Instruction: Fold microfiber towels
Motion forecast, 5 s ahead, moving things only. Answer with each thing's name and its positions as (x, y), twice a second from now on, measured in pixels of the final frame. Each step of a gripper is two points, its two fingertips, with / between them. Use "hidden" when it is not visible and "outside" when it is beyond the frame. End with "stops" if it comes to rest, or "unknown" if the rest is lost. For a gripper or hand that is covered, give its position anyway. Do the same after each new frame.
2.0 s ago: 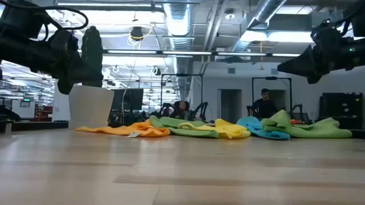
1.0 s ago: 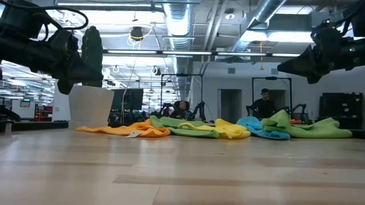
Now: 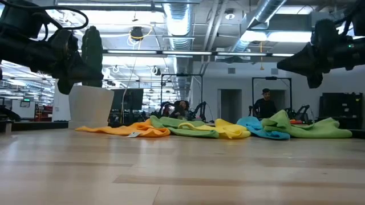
green microfiber towel: (305, 128) (305, 128) (305, 128) (305, 128) (305, 128) (305, 128) (305, 128) (305, 128) (303, 126) (281, 121) (252, 110)
robot's left gripper: (102, 78)/(102, 78) (104, 72)/(104, 72) (102, 61)/(103, 60) (105, 39)/(105, 29) (105, 39)/(105, 29) (104, 39)/(105, 29) (104, 40)/(105, 31) (103, 41)/(105, 32) (105, 40)/(106, 31) (123, 61)/(125, 52) (153, 74)/(157, 68)
robot's right gripper: (276, 64)/(276, 67) (276, 55)/(276, 57) (273, 44)/(276, 47) (276, 70)/(283, 69) (295, 104)/(300, 100) (299, 117)/(302, 112) (300, 129)/(300, 123) (300, 125)/(300, 124) (283, 112)/(283, 111) (240, 88)/(240, 88) (209, 65)/(209, 65)

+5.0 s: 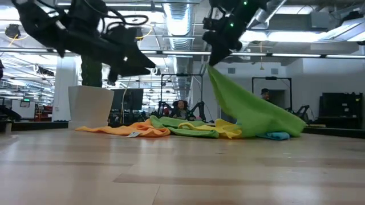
green microfiber towel: (252, 110) (244, 105) (241, 105) (237, 106) (228, 106) (202, 88) (137, 96) (109, 101) stops
robot's left gripper: (153, 74)/(157, 68) (194, 86)/(199, 81) (215, 98)/(222, 93) (220, 106)/(226, 102) (218, 113)/(218, 113) (158, 61)/(158, 61) (112, 32)/(112, 32) (112, 42)/(112, 42) (109, 41)/(109, 41) stops
robot's right gripper: (209, 65)/(209, 65) (205, 52)/(205, 52) (204, 51)/(205, 51) (204, 51)/(205, 51) (209, 53)/(210, 53) (225, 60)/(225, 60) (225, 42)/(225, 42) (198, 44)/(200, 44) (147, 90)/(150, 87) (140, 106)/(141, 101) (138, 118)/(139, 112)

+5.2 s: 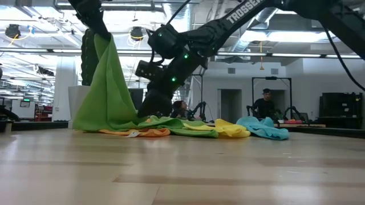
green microfiber towel: (109, 101) (109, 101) (109, 101) (112, 100) (130, 89) (159, 70) (153, 74) (136, 80) (130, 89) (128, 96) (127, 100)
robot's left gripper: (109, 41)/(109, 41) (109, 41)/(109, 41) (109, 40)/(109, 40) (109, 41)/(109, 41) (102, 44)/(102, 44) (118, 36)/(118, 36) (102, 43)/(102, 43) (63, 41)/(63, 41) (55, 59)/(55, 59) (65, 64)/(65, 64) (70, 62)/(70, 62)
robot's right gripper: (139, 116)/(140, 110) (140, 115)/(141, 111) (141, 123)/(142, 118) (142, 116)/(142, 116) (184, 47)/(184, 47) (215, 23)/(216, 23) (218, 36)/(218, 36) (234, 39)/(234, 39) (229, 51)/(229, 50) (226, 78)/(226, 78) (229, 79)/(229, 79)

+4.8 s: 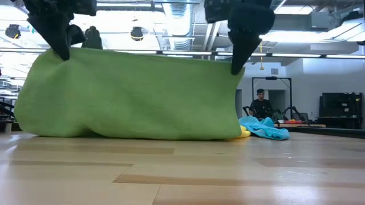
green microfiber towel: (128, 98) (125, 103) (127, 108) (127, 112) (126, 113) (130, 121) (131, 131) stops
robot's left gripper: (66, 60)/(66, 60) (64, 74)/(64, 74) (77, 76)/(77, 76) (77, 86)/(77, 86) (79, 87)/(79, 87) (85, 87)/(83, 87) (80, 95)/(78, 95) (79, 91)/(77, 91) (84, 101)/(85, 101) (77, 121)/(77, 122) (75, 122)/(75, 122)
robot's right gripper: (233, 75)/(233, 75) (224, 80)/(224, 80) (220, 88)/(220, 88) (221, 98)/(221, 97) (218, 98)/(218, 97) (214, 103)/(214, 103) (213, 106)/(215, 104) (218, 100)/(220, 96) (220, 96)/(220, 93) (227, 98)/(226, 94) (227, 97)/(226, 94)

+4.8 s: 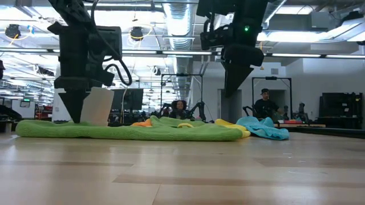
green microfiber towel: (129, 132) (129, 132) (129, 132) (129, 132) (127, 131) (118, 131) (118, 131) (118, 132) (116, 132) (113, 132) (109, 133)
robot's left gripper: (76, 122)/(75, 122) (66, 119)/(66, 119) (85, 114)/(85, 114) (88, 121)/(84, 122) (79, 124)/(77, 124) (68, 121)/(68, 121) (66, 120)/(66, 121) (51, 112)/(51, 113) (45, 118)/(45, 118) (9, 139)/(9, 139) outside
robot's right gripper: (227, 98)/(226, 94) (227, 97)/(226, 94) (225, 97)/(224, 94) (224, 97)/(223, 94) (224, 97)/(223, 94) (223, 96)/(222, 93) (210, 99)/(210, 98) (205, 119)/(205, 118) (207, 126)/(207, 125) (213, 126)/(213, 126) (208, 136)/(210, 134)

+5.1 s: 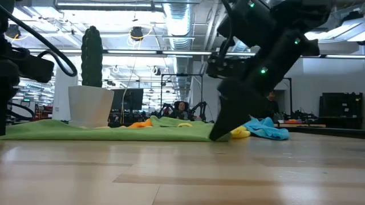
green microfiber towel: (108, 133) (115, 138) (121, 142) (121, 142) (121, 142) (122, 142) (122, 142) (122, 142) (120, 142) (115, 138) (120, 133)
robot's left gripper: outside outside outside (70, 70)/(70, 69) (98, 133)/(98, 133) (122, 98)/(122, 98) (140, 91)/(140, 91) (152, 118)/(152, 118) (153, 153)/(153, 153) (152, 155)/(152, 155) (137, 139)/(137, 139)
robot's right gripper: (210, 141)/(212, 139) (230, 147)/(232, 146) (249, 118)/(246, 123) (275, 118)/(270, 121) (294, 160)/(286, 155) (287, 130)/(278, 128) (288, 157)/(275, 149) (281, 157)/(271, 150) (276, 155)/(271, 151) (226, 118)/(225, 118) (187, 94)/(187, 94)

